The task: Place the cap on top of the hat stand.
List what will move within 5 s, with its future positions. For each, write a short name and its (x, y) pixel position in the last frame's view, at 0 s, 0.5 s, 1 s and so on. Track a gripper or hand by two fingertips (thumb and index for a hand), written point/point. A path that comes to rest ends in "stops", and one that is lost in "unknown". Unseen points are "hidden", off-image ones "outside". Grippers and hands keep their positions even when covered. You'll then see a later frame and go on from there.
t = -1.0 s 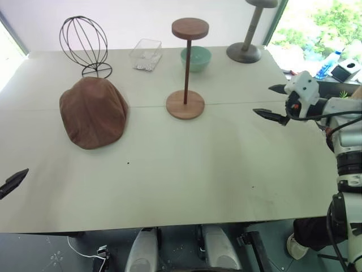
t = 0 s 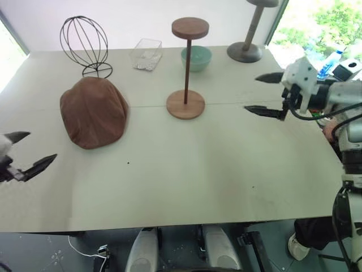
brown flat cap: (94, 112) (95, 112) (98, 111) (103, 111) (98, 108) (92, 19) (200, 9) (196, 27) (191, 45) (188, 45) (185, 45)
left gripper: (31, 133)/(57, 154) (81, 134)/(95, 156) (101, 121)/(107, 143) (100, 124)/(104, 134) (83, 119)/(87, 123) (78, 21)/(79, 26) (182, 8)/(180, 13) (170, 16)/(174, 39) (159, 24)/(167, 65) (127, 66)/(133, 98) (99, 62)/(104, 86)
right gripper: (255, 79)/(244, 107) (228, 90)/(226, 127) (221, 89)/(219, 129) (221, 84)/(217, 125) (225, 75)/(218, 116) (264, 41)/(248, 81) (289, 12)/(267, 57) (284, 18)/(261, 61) (278, 23)/(255, 66) (240, 40)/(223, 80) (193, 47)/(177, 84)
human hand: (331, 141)/(327, 138) outside outside outside outside (346, 122)/(339, 119) (336, 117)/(329, 115) (328, 113)/(321, 110) (320, 108)/(313, 106) (331, 110)/(326, 112) outside

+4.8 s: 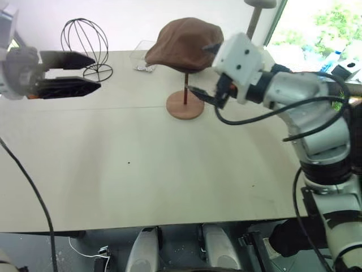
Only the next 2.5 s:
left gripper: (96, 61)/(101, 86) (103, 62)/(107, 86) (104, 60)/(109, 84) (102, 57)/(108, 80) (97, 51)/(104, 72) (92, 44)/(101, 65)
right gripper: (202, 48)/(186, 86) (179, 46)/(164, 82) (176, 47)/(168, 67) (186, 42)/(183, 67) (208, 54)/(201, 82) (230, 66)/(220, 97)

